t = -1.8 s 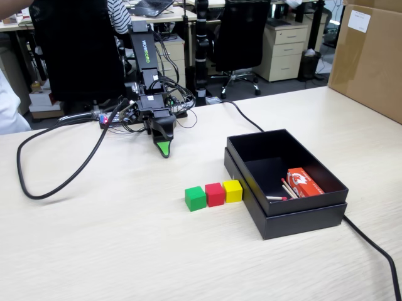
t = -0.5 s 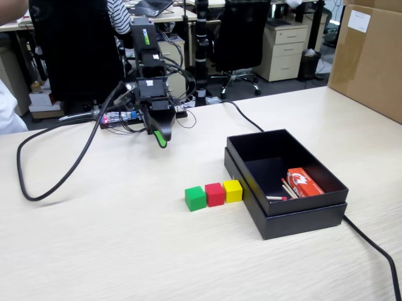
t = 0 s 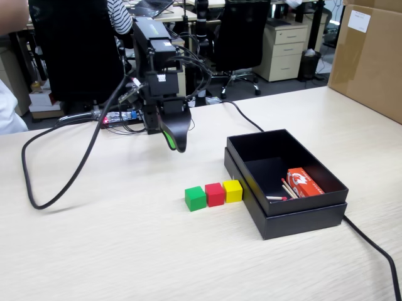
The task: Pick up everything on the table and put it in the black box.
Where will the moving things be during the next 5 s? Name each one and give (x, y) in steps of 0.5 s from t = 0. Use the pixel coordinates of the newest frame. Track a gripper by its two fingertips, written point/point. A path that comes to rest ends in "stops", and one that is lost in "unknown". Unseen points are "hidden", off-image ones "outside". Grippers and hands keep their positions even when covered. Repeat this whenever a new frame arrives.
green cube: (195, 199) (195, 199) (194, 181) (193, 163) (208, 143) (273, 131) (275, 164) (273, 169) stops
gripper: (173, 150)/(182, 152) (184, 172)/(195, 184) (186, 164)/(194, 175) (189, 155)/(194, 166) (206, 144)/(211, 153) (269, 134)/(284, 137) (271, 157)/(288, 160) (259, 136)/(284, 131) (211, 153)/(223, 159) (209, 179)/(220, 194) (210, 191)/(220, 209)

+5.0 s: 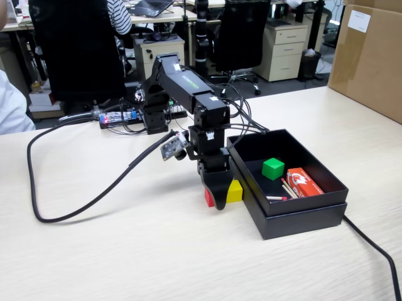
red cube: (214, 194) (209, 196) (248, 155) (263, 158) (264, 176) (266, 181) stops
yellow cube: (232, 191) (232, 191) (232, 191) (232, 191) (232, 191) (232, 191) (232, 191) (232, 191) (232, 191) (230, 179) (244, 134)
gripper: (210, 191)/(220, 209) (207, 195)/(210, 208) (244, 157)/(255, 165) (257, 159)/(271, 167) (260, 164)/(278, 172) (246, 149)/(265, 153) (216, 149)/(230, 152) (216, 173)/(230, 186) (224, 186)/(235, 200) (224, 180)/(229, 191) (236, 140)/(246, 144)

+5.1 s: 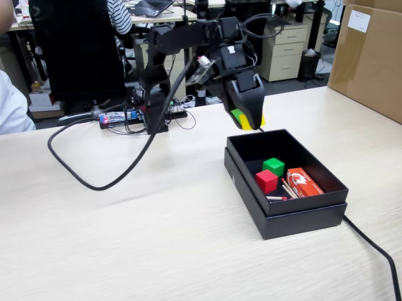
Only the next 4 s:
red cube: (266, 181) (266, 181) (268, 182) (273, 186) stops
yellow cube: (252, 119) (264, 147) (254, 161) (258, 167) stops
gripper: (244, 128)/(256, 129) (258, 149)/(271, 156) (249, 163)/(262, 169) (248, 125)/(273, 113) (190, 110)/(200, 91) (162, 137)/(165, 128) (162, 154)/(164, 140) stops

